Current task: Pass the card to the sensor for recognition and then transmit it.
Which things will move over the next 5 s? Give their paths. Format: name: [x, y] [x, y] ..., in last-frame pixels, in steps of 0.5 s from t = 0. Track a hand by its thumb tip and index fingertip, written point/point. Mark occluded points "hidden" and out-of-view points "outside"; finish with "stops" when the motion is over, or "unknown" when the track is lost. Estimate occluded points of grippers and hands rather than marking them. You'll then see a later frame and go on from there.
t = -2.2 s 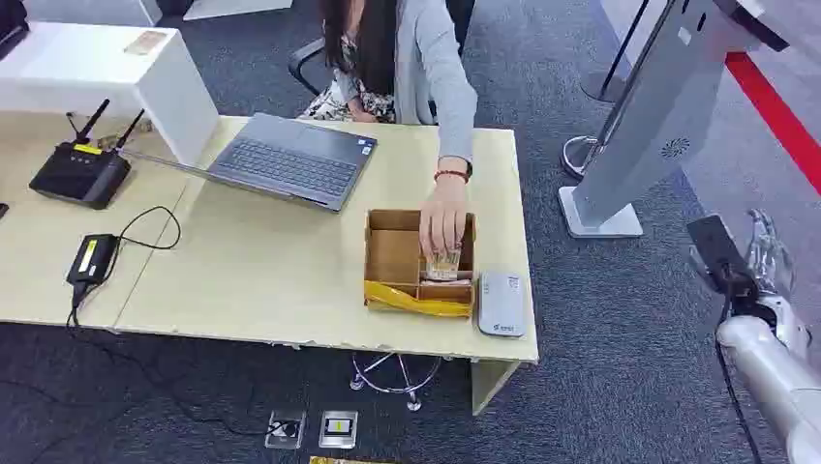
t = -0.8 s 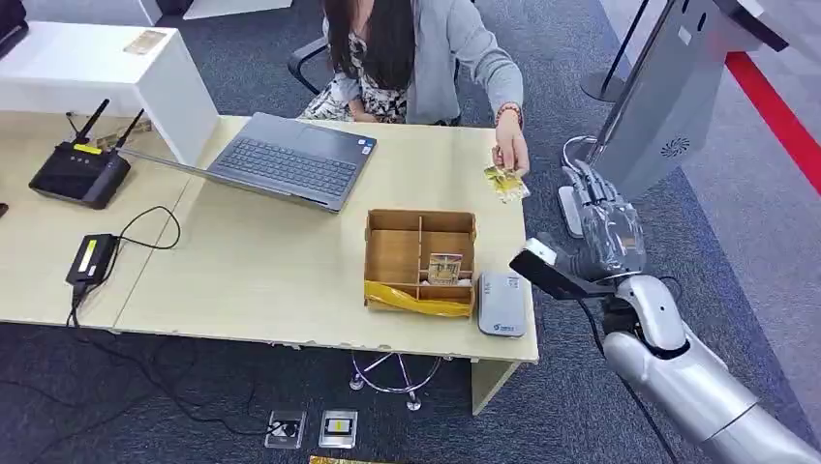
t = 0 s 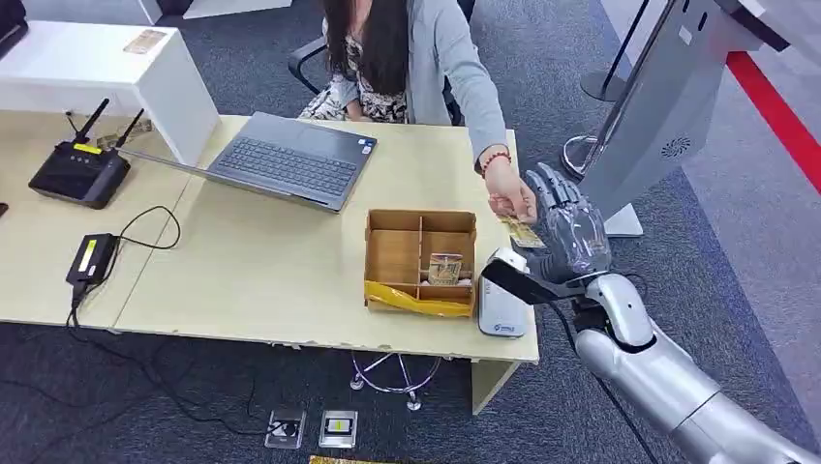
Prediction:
gold card: [522, 231] [535, 215] hidden [546, 263] [549, 294] hidden hidden hidden hidden hidden hidden
robot hand: [516, 244]/[529, 173] [526, 220]/[520, 205] [529, 232]/[524, 222] [535, 265]/[540, 254] [535, 297]/[540, 286] [521, 304]/[519, 295] [508, 311]/[498, 304] [505, 304]/[496, 297] [501, 296]/[494, 290] [488, 287]/[486, 283] [488, 273]/[487, 266]
human hand on the right: [504, 214]/[523, 219] [498, 207]/[512, 212] [454, 224]/[459, 238] [427, 256]/[434, 268] [413, 241]/[428, 249] [368, 180]/[375, 192] [323, 118]/[322, 135] stops

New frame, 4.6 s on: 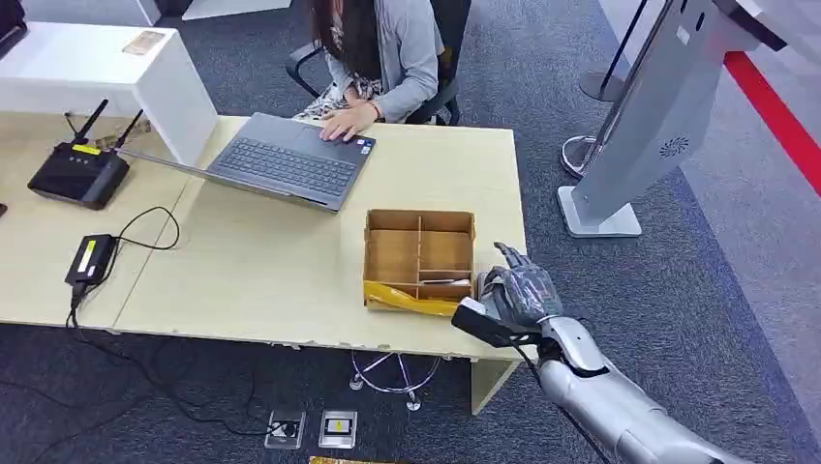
gold card: hidden hidden [464, 208] [452, 193] [456, 195] [461, 195] [455, 173] [436, 157] [426, 158] stops
robot hand: [485, 285]/[484, 281] [489, 270]/[488, 263] [471, 219]/[464, 210] [455, 194]/[446, 186] [458, 195]/[451, 187] [461, 199]/[455, 189] [456, 212]/[459, 172] [458, 216]/[479, 161] [474, 235]/[506, 175] [482, 267]/[513, 198] [472, 293]/[492, 223]
human hand on the right: [323, 118]/[321, 137] [323, 118]/[321, 140] [323, 118]/[321, 135] [323, 117]/[321, 138] [352, 114]/[355, 126] [425, 153]/[430, 163] [455, 160]/[462, 169] [439, 145]/[450, 153] [394, 136]/[403, 148] [368, 133]/[373, 150] [366, 133]/[371, 153]
human hand on the left: [363, 99]/[367, 108] [363, 99]/[367, 108] [363, 99]/[367, 108] [363, 99]/[367, 108] [362, 99]/[364, 111] [367, 106]/[373, 117] [371, 110]/[380, 121] [376, 109]/[386, 119] [379, 103]/[385, 115] stops

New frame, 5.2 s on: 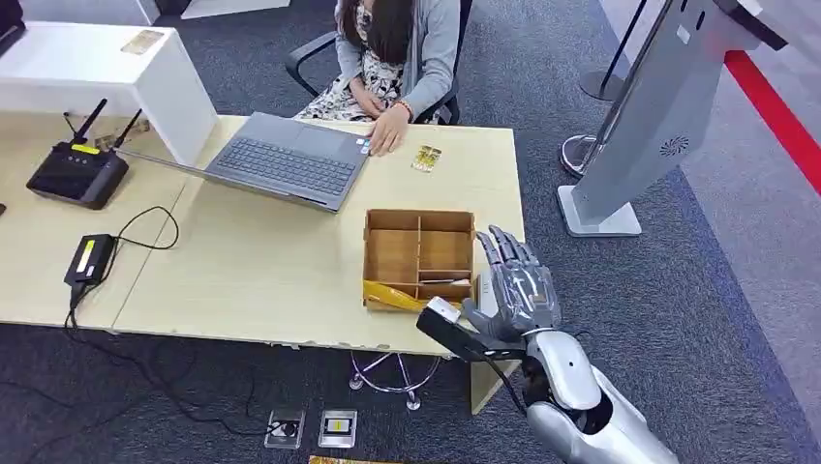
robot hand: [464, 302]/[480, 233] [456, 308]/[467, 240] [436, 311]/[444, 245] [433, 314]/[441, 249] [438, 317]/[445, 254] [436, 319]/[443, 257] [441, 306]/[445, 261] [449, 289]/[449, 266] [448, 281]/[448, 265] [431, 288]/[447, 248] [422, 286]/[449, 232]

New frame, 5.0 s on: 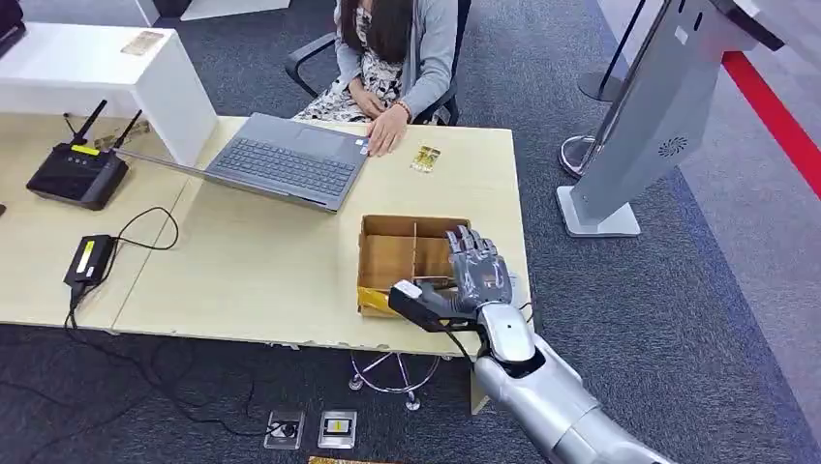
robot hand: [422, 286]/[449, 232] [418, 283]/[439, 222] [416, 285]/[425, 220] [419, 299]/[422, 230] [422, 314]/[419, 240] [427, 329]/[427, 260] [421, 317]/[421, 248] [417, 315]/[417, 247] [423, 299]/[422, 260] [422, 306]/[423, 253] [427, 294]/[428, 261]
human hand on the right: [366, 133]/[371, 153] [366, 133]/[371, 153] [366, 133]/[371, 153] [366, 133]/[371, 153] [366, 133]/[371, 153] [366, 133]/[371, 153] [346, 119]/[346, 132] [326, 118]/[322, 136] stops

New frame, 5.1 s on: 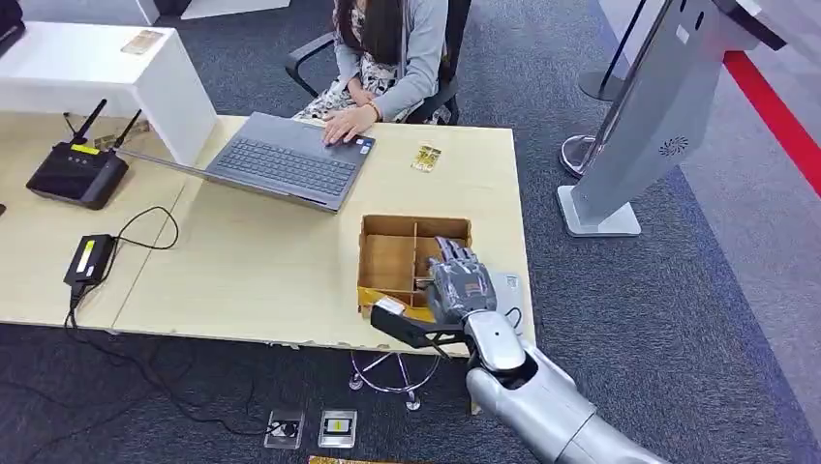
brown patterned card: [432, 283] [434, 282] [432, 275] [429, 243] [427, 227] [428, 198] [421, 187] [413, 180] [408, 169] [405, 163] [405, 163]
robot hand: [428, 290]/[430, 264] [435, 285]/[431, 267] [435, 275]/[431, 258] [436, 237]/[432, 222] [437, 221]/[432, 207] [436, 189]/[432, 175] [428, 178]/[425, 162] [432, 178]/[439, 156] [446, 178]/[472, 144] [493, 218]/[530, 184] [590, 319]/[626, 302]
human hand on the right: [325, 119]/[323, 142] [326, 119]/[326, 137] [326, 119]/[325, 137] [326, 119]/[326, 137] [328, 118]/[328, 135] [339, 110]/[337, 125] [385, 146]/[389, 157] [411, 164]/[419, 173] [409, 149]/[416, 160] [393, 136]/[398, 150] [355, 127]/[356, 145]
human hand on the left: [369, 96]/[371, 106] [369, 96]/[371, 106] [369, 96]/[371, 106] [369, 96]/[371, 106] [369, 96]/[370, 106] [366, 93]/[368, 105] [373, 102]/[379, 114] [379, 108]/[389, 119] [380, 107]/[391, 118] [379, 105]/[389, 115] [374, 100]/[380, 110]

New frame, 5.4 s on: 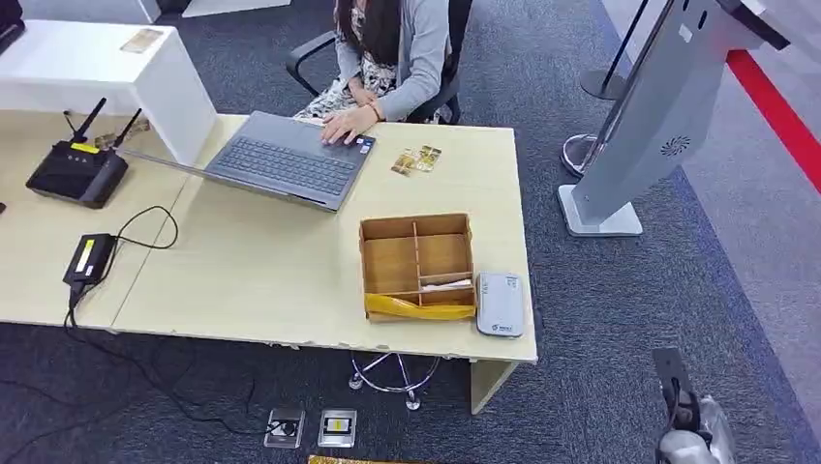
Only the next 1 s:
robot's right hand: [721, 393] outside outside

